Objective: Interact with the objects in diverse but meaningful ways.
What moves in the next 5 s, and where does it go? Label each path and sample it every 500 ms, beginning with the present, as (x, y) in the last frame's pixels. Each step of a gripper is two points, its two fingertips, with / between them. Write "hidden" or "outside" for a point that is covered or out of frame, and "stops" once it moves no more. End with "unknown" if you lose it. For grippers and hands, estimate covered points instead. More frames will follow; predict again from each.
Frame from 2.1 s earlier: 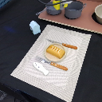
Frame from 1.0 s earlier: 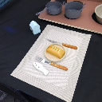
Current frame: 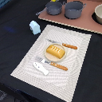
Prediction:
yellow cheese wedge: (54, 0) (52, 1) (51, 4) (52, 6) stops
gripper: outside outside (53, 2)/outside (56, 3)/outside outside outside (47, 5)/outside (43, 14)/(38, 7) (40, 21)/(34, 13) (40, 22)/(34, 14) (39, 23)/(33, 15)

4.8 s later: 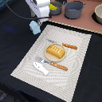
light blue milk carton: (35, 28) (35, 28) (35, 28) (35, 28) (35, 27) (33, 27) (29, 29) (22, 33) (16, 46) (15, 51) (14, 56)
gripper: (40, 22)/(34, 14) (39, 24)/(33, 16) (37, 27)/(32, 19) (36, 28)/(31, 20) (35, 28)/(31, 21) (34, 27)/(31, 22) (28, 25)/(25, 20) (20, 31)/(18, 25) (14, 44)/(12, 37) (10, 54)/(10, 46) (9, 58)/(9, 50)

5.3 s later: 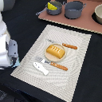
gripper: (9, 60)/(9, 50) (10, 61)/(10, 48) (14, 58)/(15, 45) (20, 62)/(23, 48) (27, 69)/(33, 54) (31, 73)/(39, 59) (34, 73)/(44, 60) (35, 73)/(45, 61) (34, 74)/(44, 62) (33, 74)/(43, 63) (34, 73)/(42, 64)

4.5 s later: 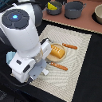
white toy fish: (41, 68) (40, 69) (39, 70) (41, 68) (43, 66) (46, 62) (57, 48) (56, 43) (54, 36) (53, 28) (52, 20)
gripper: (33, 74)/(43, 63) (34, 73)/(42, 64) (36, 70)/(40, 66) (36, 71)/(40, 67) (38, 71)/(42, 67) (43, 61)/(47, 57) (54, 48)/(58, 43) (54, 42)/(56, 39) (52, 36)/(54, 32) (51, 27)/(53, 24) (51, 20)/(53, 17)

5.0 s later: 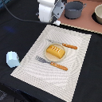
white toy fish: (52, 20) (52, 14) (52, 6) hidden hidden hidden hidden hidden hidden hidden (55, 7)
gripper: (51, 20)/(53, 17) (51, 13)/(53, 10) (52, 5)/(53, 2) outside outside outside outside outside outside (56, 1)/outside (55, 4)/outside

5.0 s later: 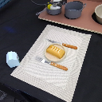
gripper: (55, 4)/outside (56, 5)/outside outside (59, 5)/outside (59, 17)/(64, 9) (58, 29)/(65, 20) (55, 40)/(63, 31) (52, 45)/(61, 35) (51, 48)/(60, 38) (51, 51)/(60, 42) (51, 54)/(59, 45)

